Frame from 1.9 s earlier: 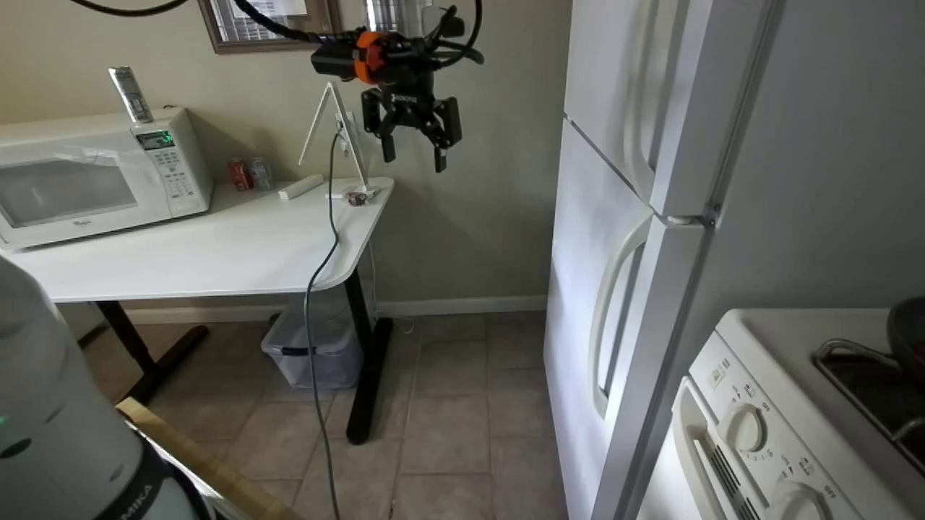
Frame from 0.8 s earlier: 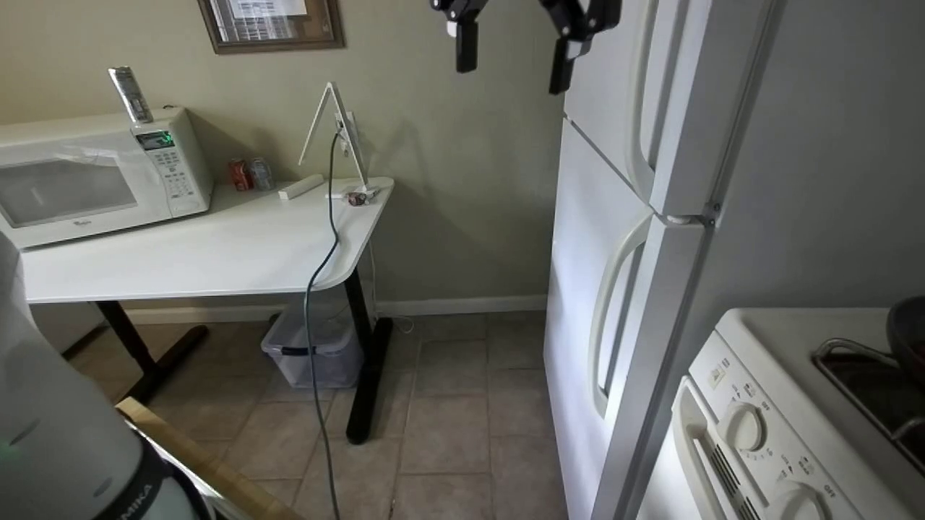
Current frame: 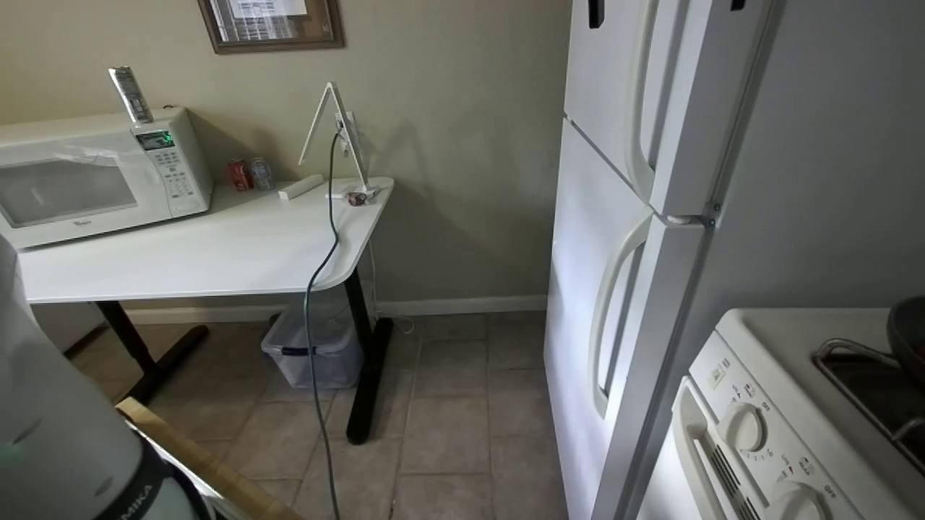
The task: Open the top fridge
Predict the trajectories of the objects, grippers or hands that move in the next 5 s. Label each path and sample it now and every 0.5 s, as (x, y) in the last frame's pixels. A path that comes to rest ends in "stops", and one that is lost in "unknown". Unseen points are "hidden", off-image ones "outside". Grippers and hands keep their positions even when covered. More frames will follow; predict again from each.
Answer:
white freezer door: (653, 84) (653, 84) (653, 84) (653, 84) (653, 84) (617, 83) (568, 82) (519, 81) (488, 73) (473, 69) (469, 68)

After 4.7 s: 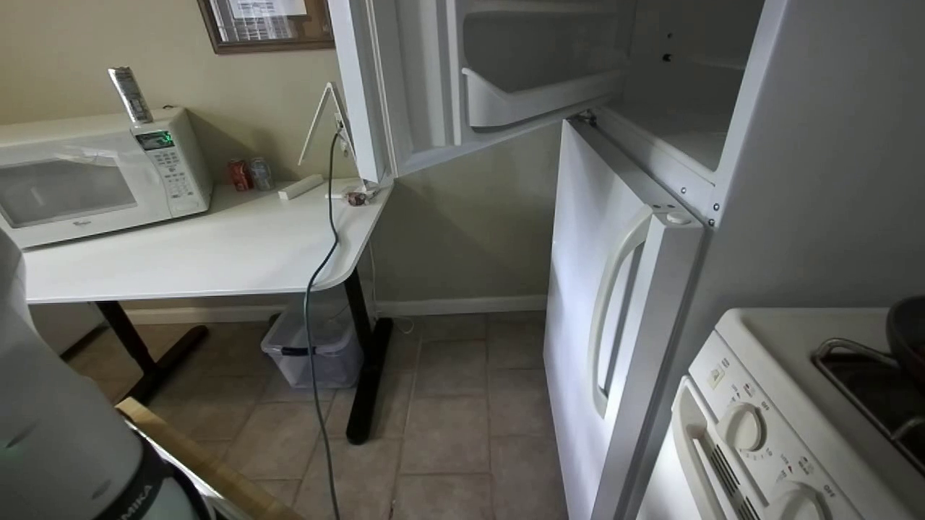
white freezer door: (468, 68) (470, 68) (478, 71) (477, 71) (468, 69) (452, 63) (441, 59) stops

